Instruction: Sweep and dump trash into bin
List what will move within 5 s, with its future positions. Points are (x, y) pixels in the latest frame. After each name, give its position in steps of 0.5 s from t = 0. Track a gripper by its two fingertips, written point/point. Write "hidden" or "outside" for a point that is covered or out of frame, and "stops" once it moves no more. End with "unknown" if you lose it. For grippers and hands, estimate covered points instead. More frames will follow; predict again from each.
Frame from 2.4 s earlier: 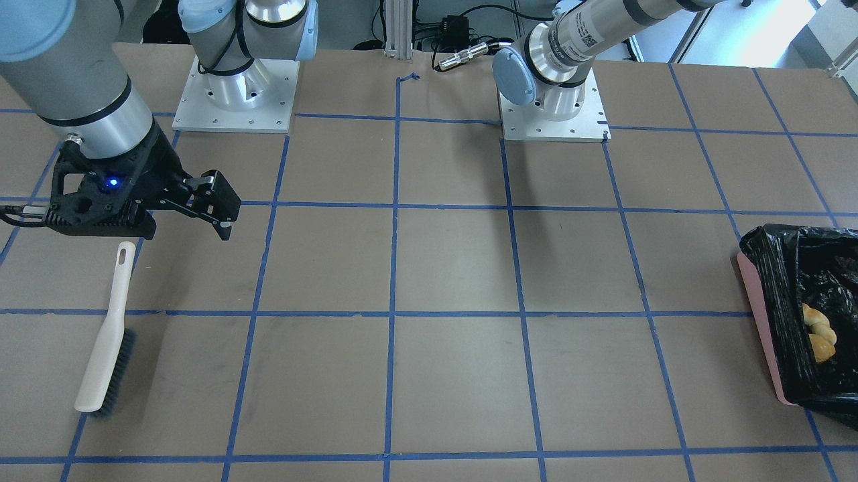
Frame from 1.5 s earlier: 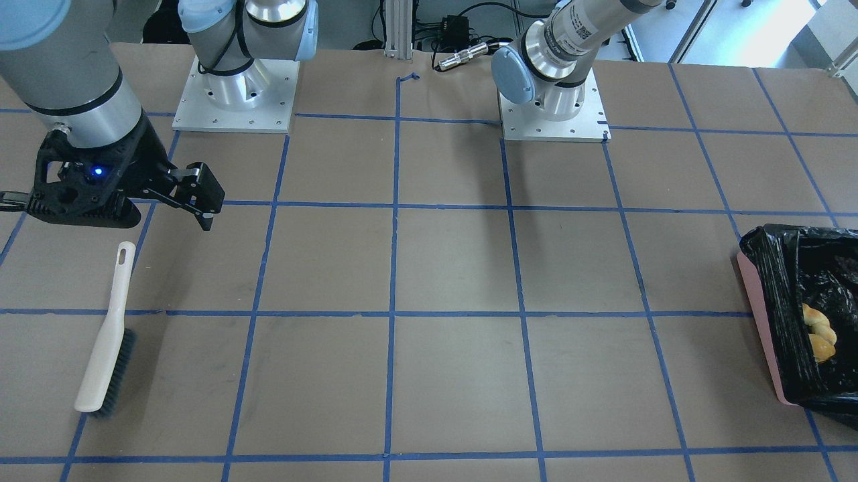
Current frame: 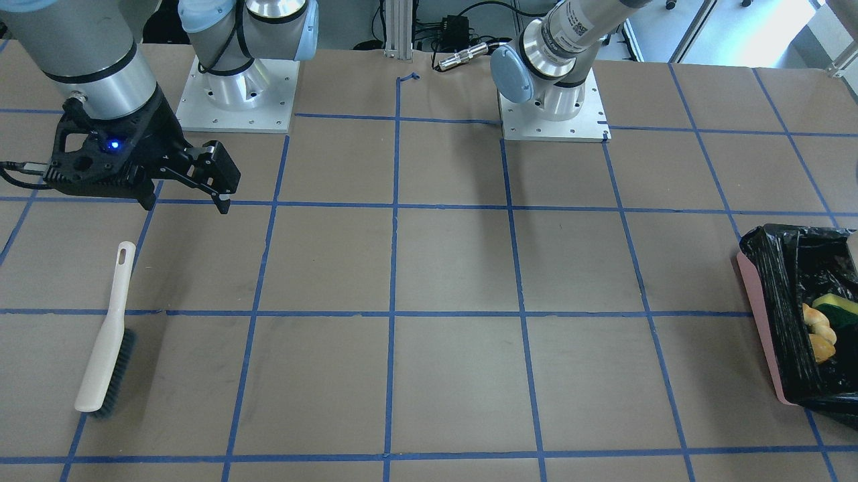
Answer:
white plastic dustpan: hidden hidden (855, 262) (841, 278) (796, 304) (725, 322) (654, 339) (627, 362) (609, 380) (602, 378) (598, 376)
robot's left gripper: outside outside outside outside outside (836, 324)/(840, 345) (750, 340)/(753, 360) (704, 359)/(708, 378) (695, 368)/(699, 387) (685, 368)/(689, 388) (678, 365)/(682, 384)
robot's right gripper: (225, 209)/(157, 206) (226, 211)/(158, 208) (226, 211)/(158, 208) (221, 222)/(151, 219) (221, 226)/(152, 223) (224, 229)/(155, 226) stops

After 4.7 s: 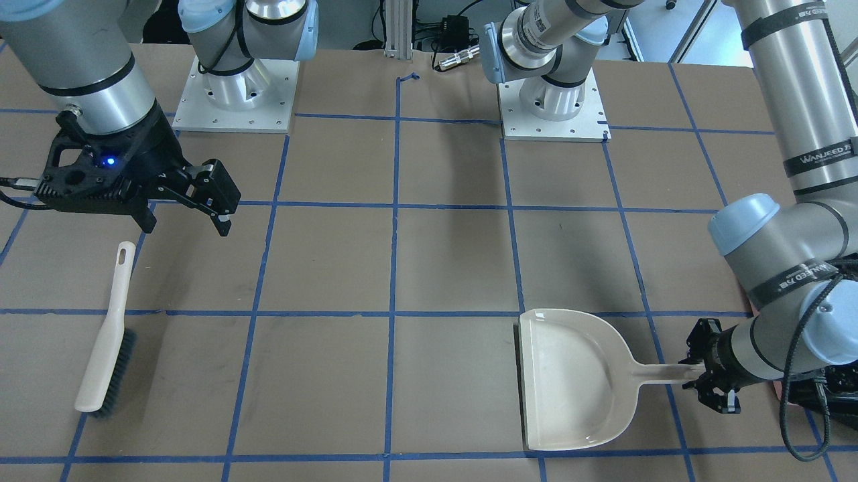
robot's left gripper: (682, 367)/(686, 386) (677, 361)/(681, 380) (677, 359)/(681, 379) (675, 360)/(679, 380) (677, 353)/(683, 386) (690, 353)/(699, 393) (716, 354)/(736, 411) (737, 356)/(751, 414) (742, 347)/(721, 396) (690, 317)/(636, 346) (616, 255)/(553, 268)
robot's right gripper: (225, 231)/(157, 228) (227, 231)/(158, 229) (227, 227)/(159, 226) (231, 221)/(164, 222) stops

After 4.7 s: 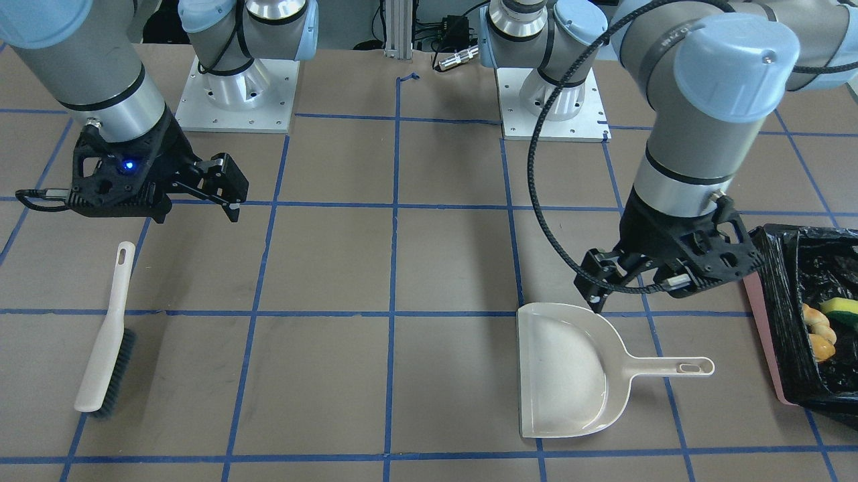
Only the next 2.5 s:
robot's left gripper: (656, 289)/(596, 310) (598, 232)/(533, 241) (563, 192)/(499, 192) (545, 184)/(484, 178) stops

